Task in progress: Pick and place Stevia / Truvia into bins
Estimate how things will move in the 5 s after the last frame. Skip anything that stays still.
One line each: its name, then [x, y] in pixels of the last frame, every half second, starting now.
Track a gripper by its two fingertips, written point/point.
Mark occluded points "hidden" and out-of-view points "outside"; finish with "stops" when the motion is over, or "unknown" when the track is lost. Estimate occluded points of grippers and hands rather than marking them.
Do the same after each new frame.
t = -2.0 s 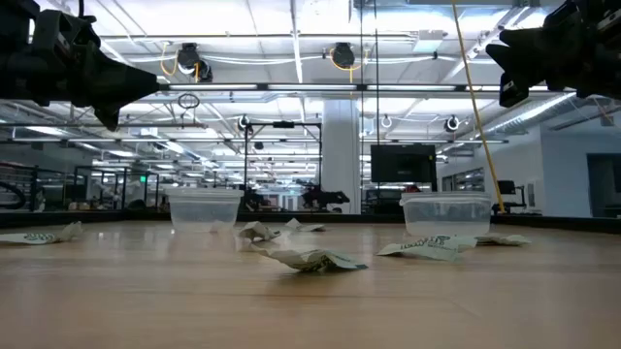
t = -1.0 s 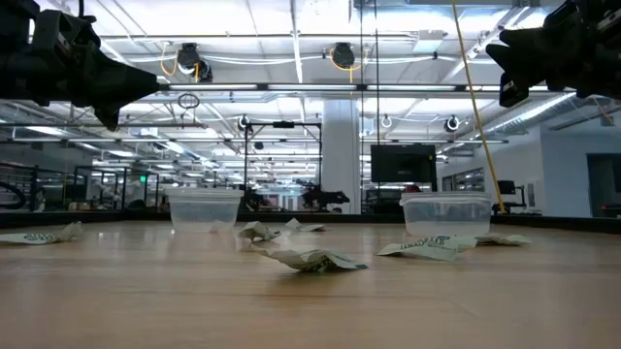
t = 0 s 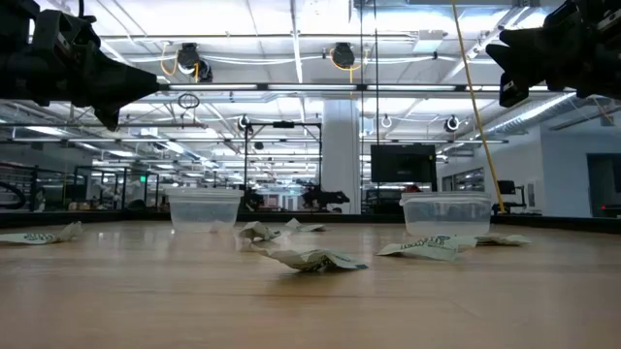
robot's left gripper: [160, 87]/[156, 80] [160, 87]/[156, 80] [160, 87]/[156, 80] [160, 87]/[156, 80] [160, 87]/[156, 80] [160, 87]/[156, 80] [159, 80]/[156, 72] [147, 21]/[143, 12] [186, 2]/outside [221, 3]/[222, 0] [218, 32]/[222, 29]

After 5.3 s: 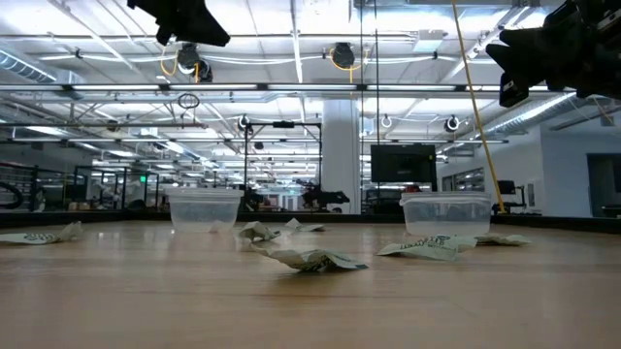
robot's left gripper: [226, 43]/[229, 40] [235, 45]/[238, 41] [241, 28]/[244, 22] [242, 26]/[245, 21] [238, 29]/[242, 25] [234, 47]/[236, 44] [230, 54]/[233, 51] [225, 115]/[227, 113] [237, 167]/[239, 166] [244, 165]/[240, 162] [244, 171]/[244, 170]
robot's right gripper: [499, 51]/[488, 60] [499, 45]/[489, 53] [506, 19]/[496, 24] outside outside [380, 41]/[378, 51] [373, 103]/[375, 107] [373, 105]/[374, 108] [383, 125]/[384, 128] stops

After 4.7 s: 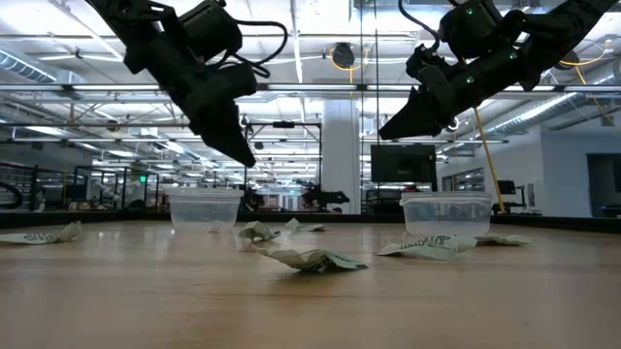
green sweetener packet: [39, 236] [39, 236] [39, 236] [39, 236] [39, 236] [39, 236] [39, 236] [43, 235] [47, 234] [56, 233] [114, 207]
robot's left gripper: [253, 164]/[254, 162] [239, 177]/[238, 177] [245, 172]/[244, 172] [271, 146]/[271, 144] [279, 130]/[274, 124] [146, 166]/[121, 153] [89, 197]/[50, 195] [95, 223]/[56, 223] [91, 236]/[45, 241] [75, 238]/[63, 239] [130, 208]/[130, 208]
robot's right gripper: [385, 130]/[387, 132] [386, 138]/[387, 140] [370, 117]/[369, 126] [380, 90]/[371, 99] [368, 39]/[351, 61] [371, 64]/[353, 85] [368, 73]/[351, 91] stops

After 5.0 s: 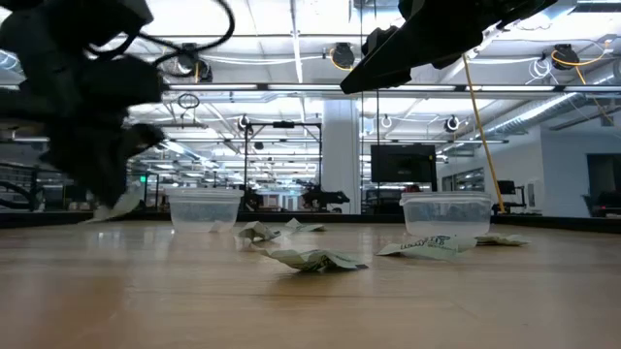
green sweetener packet: [114, 207] [209, 161] [208, 173] [207, 203] [208, 220] stops
green sweetener packet: [305, 226] [305, 226] [305, 226] [305, 226] [305, 226] [305, 226] [305, 226] [305, 226] [305, 224] [304, 223] [285, 199]
robot's left gripper: [130, 208]/[130, 208] [216, 162]/[216, 162] [215, 173]/[214, 174] [212, 198]/[211, 200] [217, 189]/[213, 193] [235, 122]/[231, 122] [241, 87]/[238, 85] [241, 88]/[238, 86] [241, 88]/[238, 86] [238, 91]/[236, 90] [237, 93]/[235, 90]
robot's right gripper: [370, 75]/[350, 90] [368, 74]/[350, 90] [365, 88]/[351, 99] [361, 94]/[348, 102] [325, 100]/[327, 105] [316, 171]/[322, 171] [319, 201]/[326, 200] [326, 224]/[332, 220] [328, 225]/[332, 223] [324, 221]/[325, 221] [309, 210]/[310, 210]

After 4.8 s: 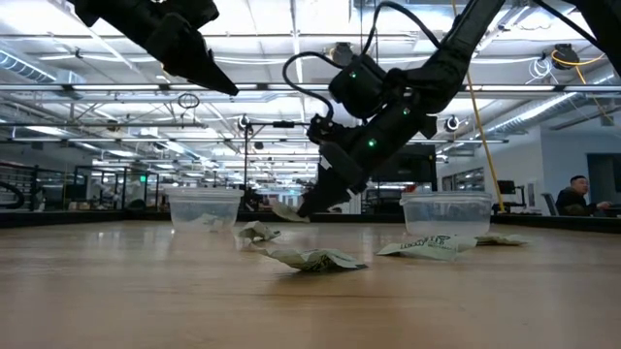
green sweetener packet: [288, 211] [281, 179] [396, 140] [419, 170] [442, 201] [445, 223] stops
robot's left gripper: [237, 92]/[235, 90] [237, 93]/[235, 90] [236, 94]/[234, 92] [236, 94]/[234, 92] [236, 94]/[234, 92] [236, 94]/[234, 92] [236, 94]/[234, 92] [231, 81]/[223, 71] [243, 140]/[237, 128] [260, 188]/[253, 179] [262, 235]/[255, 240]
robot's right gripper: [312, 210]/[312, 210] [306, 179]/[306, 179] [413, 133]/[414, 133] [456, 178]/[457, 178] [465, 192]/[465, 192] [462, 192]/[465, 193] [417, 168]/[420, 170] [385, 76]/[380, 83] [385, 74]/[376, 82] [367, 93]/[359, 102] [369, 94]/[361, 103]

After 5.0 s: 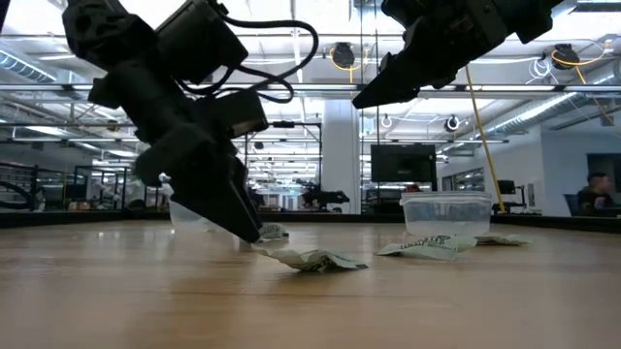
green sweetener packet: [267, 232] [278, 228] [284, 222] [262, 137] [209, 157] [197, 181] [187, 207] [186, 215] stops
robot's left gripper: [262, 235]/[255, 240] [261, 243]/[254, 247] [258, 246]/[257, 246] [264, 137]/[264, 136] [192, 163]/[192, 163] [187, 185]/[186, 185] [182, 199]/[181, 199] [183, 198]/[183, 199] [190, 195]/[188, 196] [224, 160]/[225, 160] [244, 134]/[245, 133]
robot's right gripper: [369, 94]/[361, 103] [372, 98]/[363, 106] [381, 118]/[373, 126] [373, 103]/[366, 113] [373, 103]/[366, 113] [374, 105]/[367, 114] [374, 105]/[367, 114] [374, 105]/[367, 114] [374, 105]/[367, 114] [405, 142]/[397, 152] [468, 173]/[459, 182]

